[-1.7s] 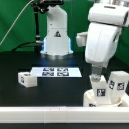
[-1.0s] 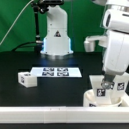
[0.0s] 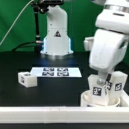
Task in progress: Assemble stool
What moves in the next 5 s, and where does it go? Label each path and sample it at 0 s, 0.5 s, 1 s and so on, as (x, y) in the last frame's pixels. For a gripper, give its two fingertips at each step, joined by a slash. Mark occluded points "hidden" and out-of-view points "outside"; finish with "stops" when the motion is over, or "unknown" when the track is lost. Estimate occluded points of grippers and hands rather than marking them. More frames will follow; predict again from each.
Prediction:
white stool leg with tags: (99, 91) (97, 90) (97, 90) (97, 90) (98, 91) (99, 92) (102, 92) (105, 93) (108, 94) stops
white stool leg with tags: (115, 86) (115, 86) (115, 87) (115, 87) (115, 87) (115, 87) (113, 86) (112, 85) (112, 84) stops
gripper: (103, 84)/(106, 81) (96, 83)/(106, 82) (94, 82)/(107, 82) (91, 82)/(105, 84) (91, 82)/(104, 86) (93, 82)/(104, 86) (95, 82)/(100, 87) (104, 83)/(103, 86) (109, 81)/(106, 88) (112, 77)/(120, 84) (104, 79)/(125, 84)

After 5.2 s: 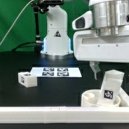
white stool leg with tags: (109, 94) (109, 94) (109, 94) (109, 94) (107, 93) (106, 93) (105, 94) (104, 94) (104, 94) (99, 94) (102, 94)
white stool leg with tags: (112, 84) (112, 84) (112, 84) (112, 84) (112, 84) (112, 84) (112, 85) (111, 85) (111, 85) (111, 86) (118, 86)
round white stool seat: (101, 101) (101, 101) (101, 101) (101, 101) (100, 101) (100, 101) (98, 101) (97, 101) (97, 101) (96, 101) (103, 101)
gripper: (102, 79)/(127, 83) (99, 81)/(128, 81) (101, 83)/(128, 81) (100, 84)/(123, 81) (102, 84)/(119, 81) (103, 85)/(113, 81) (98, 89)/(109, 84) (100, 88)/(106, 85) (98, 87)/(107, 86) (91, 87)/(105, 87) (95, 87)/(110, 88)

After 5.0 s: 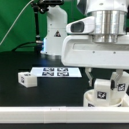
white stool leg with tags: (102, 94) (99, 94) (96, 93) stops
white stool leg with tags: (118, 86) (120, 87) (120, 89) stops
gripper: (95, 87)/(110, 88) (94, 86)/(108, 88) (91, 85)/(106, 88) (69, 67)/(95, 70) (67, 68)/(93, 71) (38, 74)/(61, 77) (28, 77)/(51, 81) (20, 81)/(45, 82) (19, 81)/(43, 81) (23, 81)/(45, 80) (26, 81)/(48, 80)

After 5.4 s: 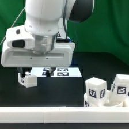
white stool leg with tags: (27, 79) (27, 79) (27, 79) hidden hidden hidden (41, 73) (42, 73) (46, 72) (54, 70) (64, 69)
gripper: (24, 77)/(45, 77) (24, 79)/(44, 78) (21, 78)/(41, 77) (19, 82)/(39, 80) (18, 83)/(37, 81) (23, 82)/(33, 82) (25, 78)/(35, 78) (35, 74)/(46, 75) (41, 73)/(52, 74) (49, 69)/(60, 70) (52, 69)/(64, 70)

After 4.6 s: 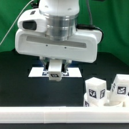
white stool leg with tags: (55, 70) (67, 69) (74, 69) (79, 69) (85, 69) (95, 69) (102, 68) (103, 69) (102, 71) (102, 72) (102, 73)
gripper: (49, 70)/(61, 71) (55, 67)/(68, 68) (63, 67)/(76, 68) (73, 64)/(85, 65) (80, 64)/(92, 66) (90, 64)/(101, 65) (98, 63)/(109, 64) (98, 65)/(109, 66) (97, 67)/(107, 68) (98, 67)/(108, 68) (96, 70)/(107, 71)

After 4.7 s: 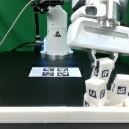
white stool leg with tags: (102, 72) (101, 73) (100, 75) (99, 78) (98, 78) stops
gripper: (98, 68)/(109, 69) (96, 70)/(106, 71) (95, 71)/(105, 72) (94, 74)/(105, 75) (94, 74)/(104, 76) (86, 68)/(107, 70) (79, 54)/(102, 56) (72, 52)/(96, 52) (76, 58)/(97, 57) (80, 60)/(94, 58) (86, 62)/(93, 59)

